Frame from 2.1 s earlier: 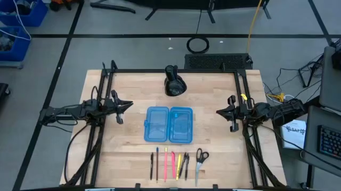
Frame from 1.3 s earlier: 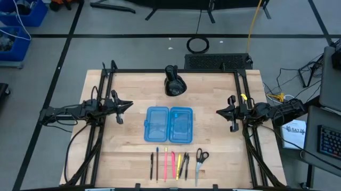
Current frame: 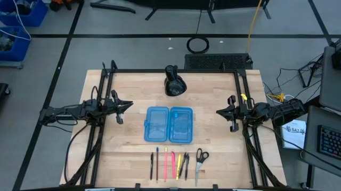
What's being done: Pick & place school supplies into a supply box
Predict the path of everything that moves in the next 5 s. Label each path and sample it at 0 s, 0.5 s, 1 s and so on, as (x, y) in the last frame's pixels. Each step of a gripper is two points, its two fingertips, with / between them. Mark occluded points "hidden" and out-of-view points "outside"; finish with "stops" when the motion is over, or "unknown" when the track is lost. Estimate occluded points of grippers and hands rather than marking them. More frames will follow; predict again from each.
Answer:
robot's left gripper: (133, 102)/(134, 104) (133, 102)/(134, 104) (133, 102)/(133, 104) (131, 106)/(131, 107) (139, 111)/(140, 112) (146, 147)/(147, 147) (153, 171)/(154, 171) (150, 167)/(154, 168) (146, 161)/(155, 164) (149, 166)/(154, 168) (149, 165)/(151, 166)

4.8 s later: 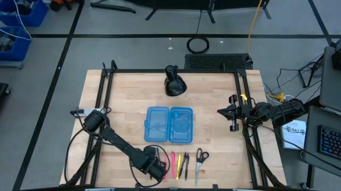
robot's left gripper: (148, 166)/(152, 167) (151, 164)/(151, 164) (150, 160)/(151, 160) (156, 160)/(157, 160) (176, 129)/(177, 130) (178, 122)/(179, 122) (177, 123)/(178, 123) (176, 125)/(177, 125) (176, 124)/(181, 126) (168, 128)/(174, 130) (151, 159)/(157, 159)

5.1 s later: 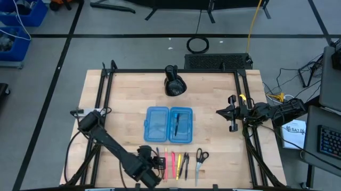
brown pencil with blue eraser: (160, 164) hidden (160, 164) (158, 164) (156, 164) (164, 155) (172, 146) (175, 137) (175, 126) stops
robot's left gripper: (150, 159)/(157, 159) (154, 154)/(160, 154) (155, 151)/(162, 151) (155, 153)/(161, 153) (154, 153)/(156, 154) (158, 154)/(159, 154) (172, 147)/(172, 147) (177, 115)/(177, 115) (177, 113)/(177, 114) (177, 115)/(177, 115) (176, 118)/(176, 118)

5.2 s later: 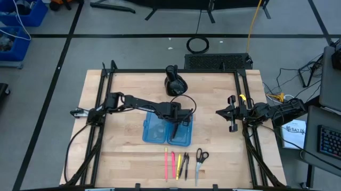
thin pink pencil: (166, 164) (166, 164) (166, 164) (166, 164) (166, 164) (166, 164) (166, 164) (165, 164) (164, 164) (163, 164) (170, 148)
robot's left gripper: (175, 118)/(177, 119) (175, 115)/(180, 119) (160, 142)/(164, 144) (162, 153)/(165, 154) (164, 153)/(167, 154) (165, 151)/(168, 152) (163, 151)/(168, 153) (161, 151)/(167, 154) (163, 152)/(164, 152) (166, 152)/(167, 152) (176, 135)/(176, 136)

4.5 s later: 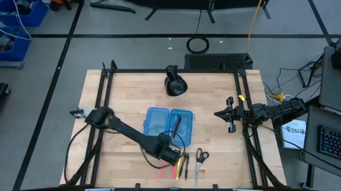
thin pink pencil: (163, 164) (170, 148) (177, 132) (178, 126) (174, 128) stops
robot's left gripper: (166, 152)/(167, 152) (176, 135)/(176, 136) (182, 115)/(183, 115) (181, 119)/(181, 119) (176, 119)/(176, 120) (174, 121)/(178, 122) (176, 119)/(181, 121) (171, 151)/(176, 153) (172, 165)/(176, 166) (172, 163)/(176, 163) (170, 165)/(174, 166)

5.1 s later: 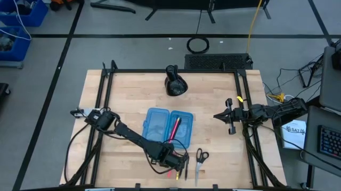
pink highlighter pen: (171, 165) (170, 165) (168, 164) (169, 164) (171, 158) (177, 141) (180, 129) (180, 130) hidden (180, 132) (180, 132)
robot's left gripper: (170, 165)/(174, 166) (160, 165)/(163, 167) (164, 161)/(165, 164) (165, 163)/(165, 164) (167, 162)/(168, 163) (178, 138)/(179, 139) (178, 130)/(179, 131) (178, 131)/(179, 131) (176, 134)/(182, 137) (179, 128)/(184, 133) (179, 132)/(184, 138)
robot's right gripper: (214, 116)/(214, 116) (214, 116)/(214, 116) (214, 116)/(214, 116) (213, 116)/(213, 116) (213, 117)/(213, 117) (213, 117)/(213, 117) (213, 117)/(213, 117) (213, 117)/(213, 117) (213, 117)/(213, 117) (218, 108)/(218, 108) (214, 118)/(214, 118)

